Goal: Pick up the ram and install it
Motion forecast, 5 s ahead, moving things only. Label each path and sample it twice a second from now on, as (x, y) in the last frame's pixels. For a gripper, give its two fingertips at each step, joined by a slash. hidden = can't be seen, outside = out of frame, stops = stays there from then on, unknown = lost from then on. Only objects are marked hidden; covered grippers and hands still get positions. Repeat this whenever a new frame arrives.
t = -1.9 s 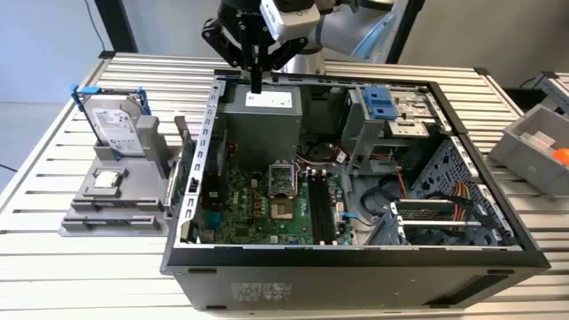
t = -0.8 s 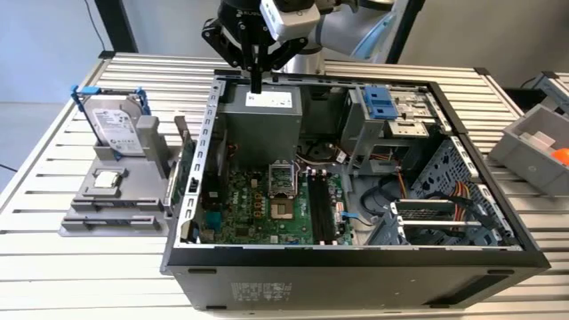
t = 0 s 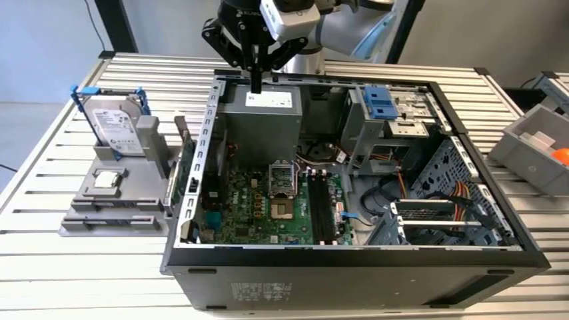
gripper: (257, 89)/(257, 89) (257, 89)/(257, 89) (257, 89)/(257, 89) (255, 89)/(255, 89) (253, 89)/(253, 89) (250, 89)/(250, 89) (247, 89)/(247, 89) (243, 89)/(243, 89) (238, 89)/(238, 89) stops

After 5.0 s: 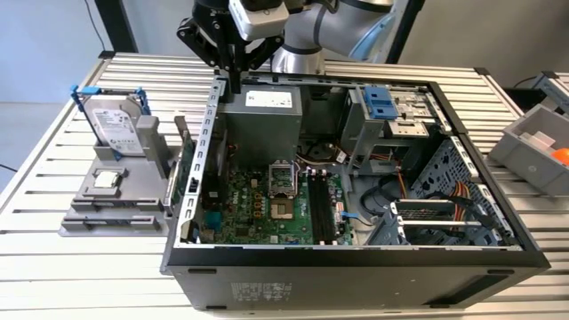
gripper: (237, 89)/(237, 89) (237, 89)/(237, 89) (237, 89)/(237, 89) (237, 89)/(237, 89) (237, 89)/(237, 89) (234, 89)/(234, 89) (231, 89)/(231, 89) (228, 89)/(228, 89) (225, 88)/(225, 88) (221, 88)/(221, 88) (219, 88)/(219, 88)

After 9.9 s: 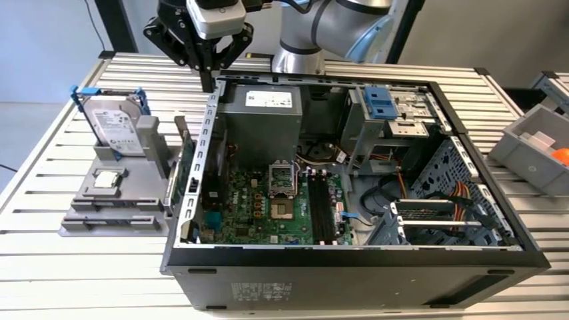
gripper: (210, 88)/(210, 88) (210, 88)/(210, 88) (210, 88)/(210, 88) (210, 88)/(210, 88) (209, 88)/(209, 88) (206, 88)/(206, 88) (203, 88)/(203, 88) (201, 88)/(201, 88) (197, 88)/(197, 88) (194, 87)/(194, 87) (191, 87)/(191, 87)

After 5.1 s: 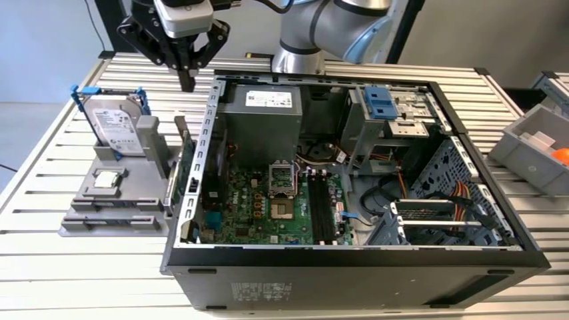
gripper: (190, 87)/(190, 87) (187, 87)/(187, 87) (183, 87)/(183, 87) (179, 87)/(179, 87) (175, 87)/(175, 87) (171, 87)/(171, 87) (166, 87)/(166, 87) (162, 86)/(162, 86) (158, 86)/(158, 86) (154, 86)/(154, 86) (151, 86)/(151, 86)

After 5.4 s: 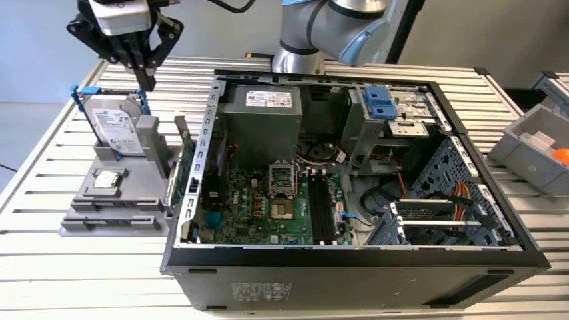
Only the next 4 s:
gripper: (150, 86)/(150, 86) (148, 86)/(148, 86) (146, 86)/(146, 86) (144, 86)/(144, 86) (143, 86)/(143, 86) (140, 86)/(140, 86) (136, 86)/(136, 86) (131, 85)/(131, 85) (125, 85)/(125, 85)

